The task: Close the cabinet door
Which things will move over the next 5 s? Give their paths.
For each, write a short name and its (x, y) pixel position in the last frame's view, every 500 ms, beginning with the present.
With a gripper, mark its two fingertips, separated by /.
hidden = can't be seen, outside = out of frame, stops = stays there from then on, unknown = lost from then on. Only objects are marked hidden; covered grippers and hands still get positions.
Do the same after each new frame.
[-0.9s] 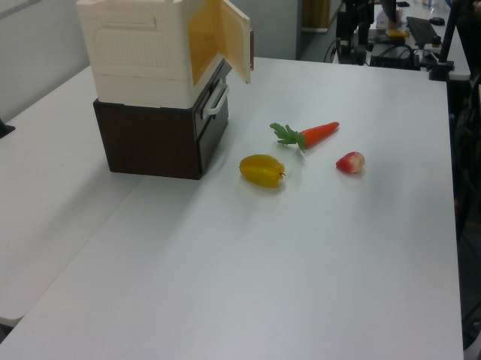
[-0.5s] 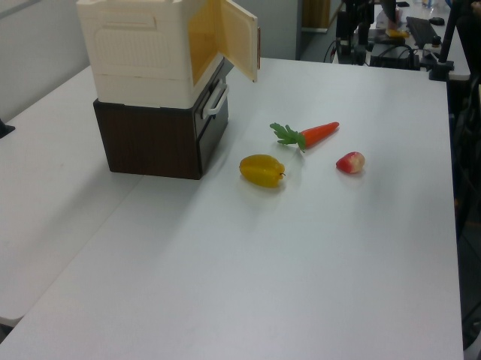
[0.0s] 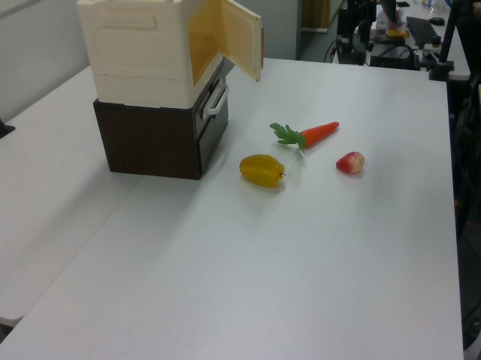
cream cabinet door with orange handle: (240, 35) (243, 35) (245, 34) (247, 33) (249, 32) (252, 31) (238, 36) (215, 37) (206, 37) stops
gripper: (365, 44)/(348, 53) (360, 44)/(346, 54) (354, 51)/(351, 54) (350, 50)/(350, 50) (316, 49)/(316, 49) (281, 50)/(281, 50) (248, 64)/(248, 64) (221, 67)/(221, 67) (203, 56)/(203, 57) (195, 54)/(195, 55) (203, 58)/(202, 58)

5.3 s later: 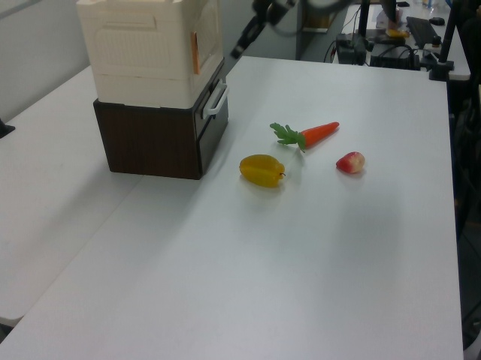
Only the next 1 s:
gripper: (236, 56)/(236, 56) (307, 43)/(306, 44) (342, 46)/(331, 53)

